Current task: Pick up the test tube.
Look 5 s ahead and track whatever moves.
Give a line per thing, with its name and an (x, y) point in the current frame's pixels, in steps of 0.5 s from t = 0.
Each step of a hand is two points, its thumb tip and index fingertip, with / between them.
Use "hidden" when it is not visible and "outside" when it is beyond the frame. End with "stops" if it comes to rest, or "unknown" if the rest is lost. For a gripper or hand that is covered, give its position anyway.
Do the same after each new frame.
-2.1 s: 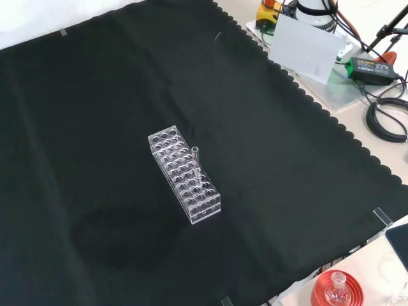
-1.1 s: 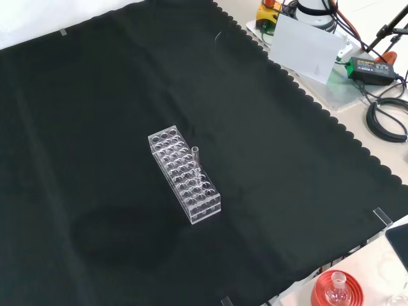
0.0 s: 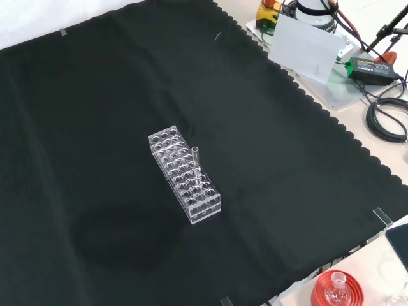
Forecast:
white five-fingered robot hand: outside outside (166, 8)/(107, 2) (155, 28)/(96, 16) (154, 46)/(96, 41) (166, 58)/(111, 64) (179, 70)/(128, 83) (188, 87)/(140, 101) (190, 101)/(143, 116) (202, 108)/(157, 124) (214, 116)/(171, 133)

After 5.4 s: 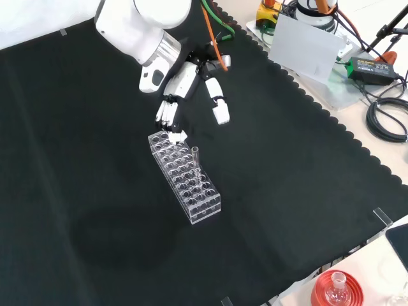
clear glass test tube: (197, 170) (197, 170) (197, 170) (197, 170) (197, 170) (197, 170) (194, 171) (193, 171) (195, 166) (195, 160) (196, 154)
white five-fingered robot hand: (224, 122)/(182, 139) (219, 133)/(178, 150) (217, 139)/(177, 155) (219, 144)/(183, 156) (218, 149)/(186, 160) (214, 152)/(187, 161) (200, 156)/(186, 161) (196, 156)/(185, 160) (198, 151)/(187, 154) (200, 144)/(189, 147) (201, 137)/(190, 140)

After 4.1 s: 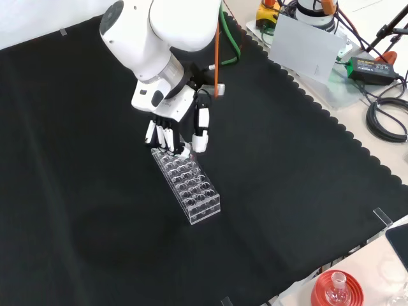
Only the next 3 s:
clear glass test tube: (195, 165) (195, 159) (196, 154) (194, 152) (191, 149) (185, 139) (179, 127)
white five-fingered robot hand: (198, 150)/(187, 152) (200, 143)/(189, 145) (201, 137)/(190, 140) (200, 137)/(189, 140) (197, 133)/(186, 135) (192, 123)/(180, 125) (187, 109)/(175, 111)

